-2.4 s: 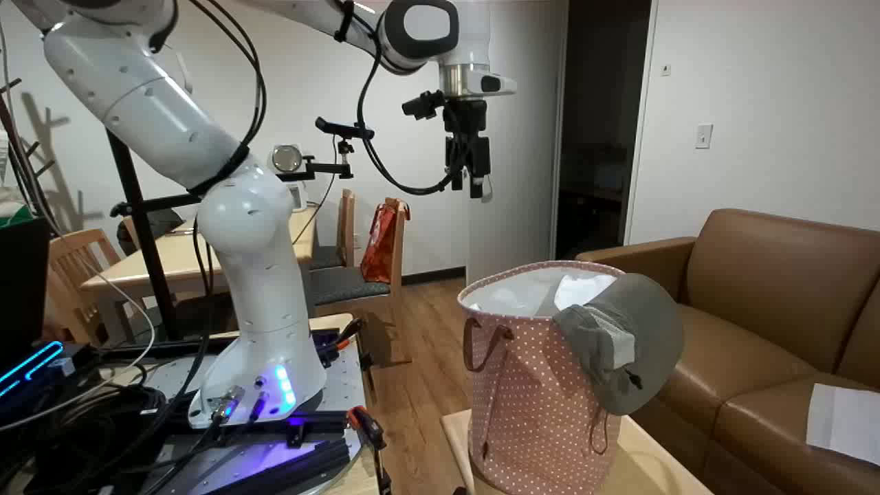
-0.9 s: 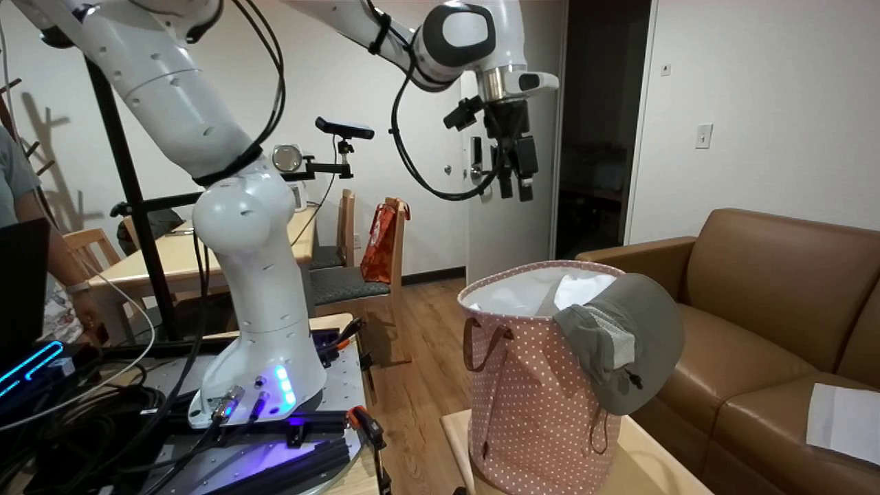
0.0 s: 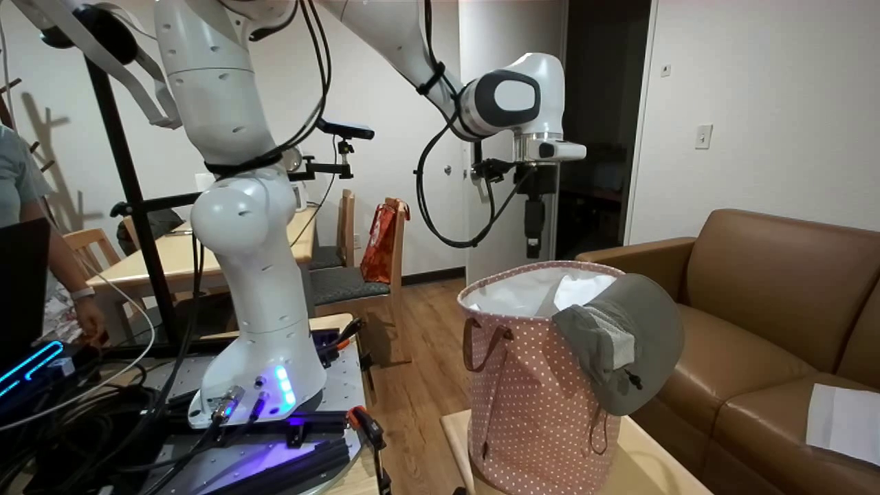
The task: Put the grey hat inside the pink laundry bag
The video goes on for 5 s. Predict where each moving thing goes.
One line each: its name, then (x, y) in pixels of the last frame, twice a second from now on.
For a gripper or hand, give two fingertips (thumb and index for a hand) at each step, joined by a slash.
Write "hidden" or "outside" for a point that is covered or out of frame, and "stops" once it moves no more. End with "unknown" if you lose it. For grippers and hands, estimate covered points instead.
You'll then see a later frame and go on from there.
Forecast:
person's hand: (84, 340)/(96, 346) (90, 338)/(100, 346) (96, 335)/(105, 345) stops
gripper: (533, 258)/(536, 250) (526, 257)/(546, 253) (541, 267)/(574, 265) (555, 289)/(593, 285) (564, 281)/(603, 273) (573, 284)/(608, 276) (573, 288)/(606, 281) (571, 288)/(603, 284) (568, 289)/(597, 287) (560, 287)/(593, 286) (582, 293)/(614, 288)

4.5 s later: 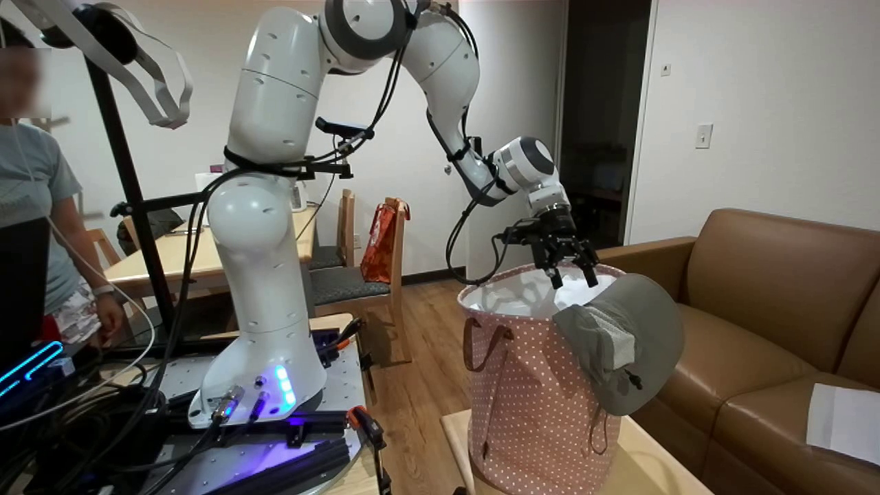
gripper: (561, 287)/(594, 285) (583, 294)/(615, 289) (591, 325)/(617, 324) (606, 323)/(616, 322) (620, 290)/(620, 290) (614, 274)/(614, 274) (590, 251)/(591, 251) (582, 268)/(598, 267) (557, 290)/(590, 293) (554, 308)/(587, 309) (556, 299)/(591, 301)

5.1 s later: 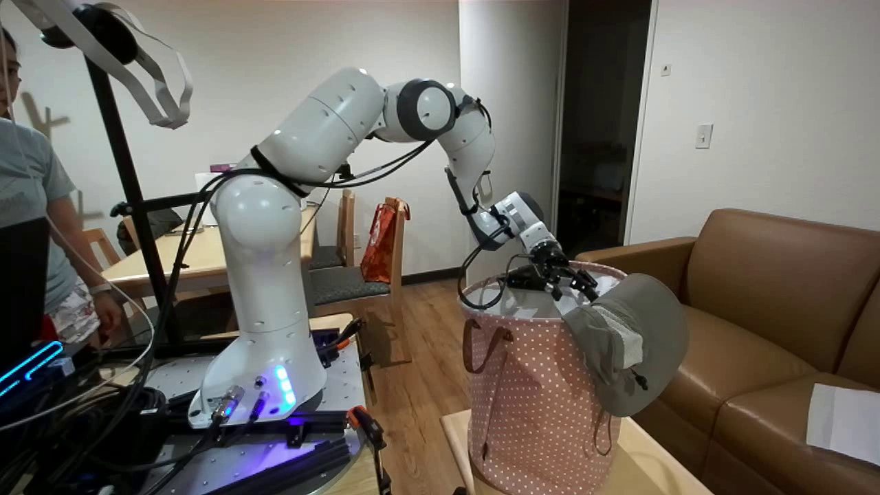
grey hat: (630, 342) (630, 342) (630, 343) (632, 346) (641, 351) (642, 342) (649, 293) (644, 225) (612, 227) (566, 264) (521, 301)
gripper: (562, 297)/(596, 299) (571, 294)/(603, 296) (565, 294)/(597, 297) (600, 319)/(633, 320) (641, 291)/(666, 289) (646, 296)/(655, 295) (653, 237)/(654, 237) (653, 161)/(654, 160) (596, 159)/(597, 159) (543, 206)/(544, 206) (513, 267)/(514, 267)

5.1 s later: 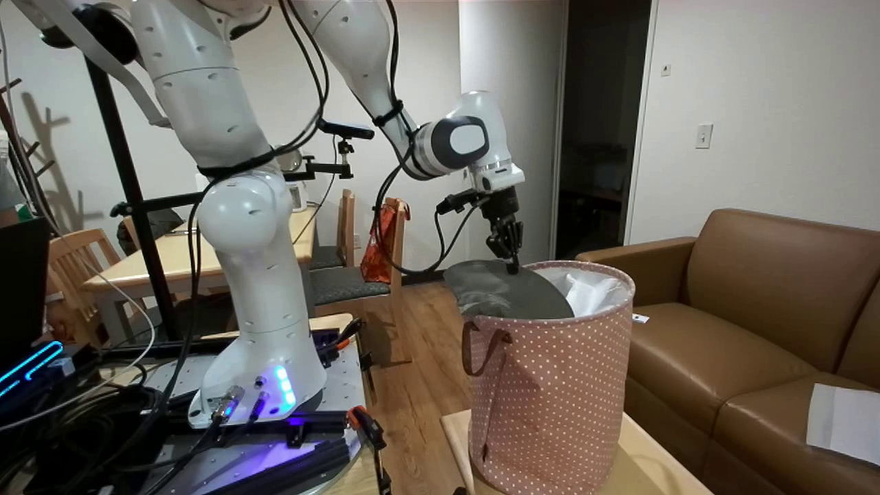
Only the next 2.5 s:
gripper: (514, 272)/(515, 271) (532, 282)/(533, 281) (554, 299)/(560, 292) (550, 293)/(565, 281) (557, 260)/(566, 246) (558, 238)/(552, 223)

